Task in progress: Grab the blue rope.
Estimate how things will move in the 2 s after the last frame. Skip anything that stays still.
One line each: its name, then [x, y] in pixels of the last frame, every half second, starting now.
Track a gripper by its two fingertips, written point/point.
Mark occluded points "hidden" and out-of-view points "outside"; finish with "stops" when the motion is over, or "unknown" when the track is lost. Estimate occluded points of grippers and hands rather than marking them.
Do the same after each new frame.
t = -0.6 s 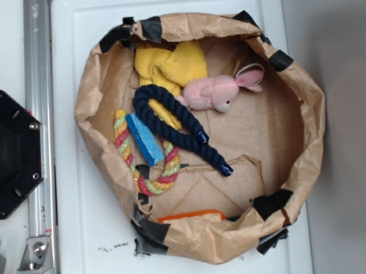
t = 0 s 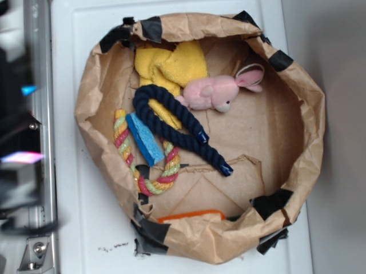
black robot gripper: outside outside [206, 111]/[244, 118] [208, 131]/[248, 140] [206, 153]/[245, 166]

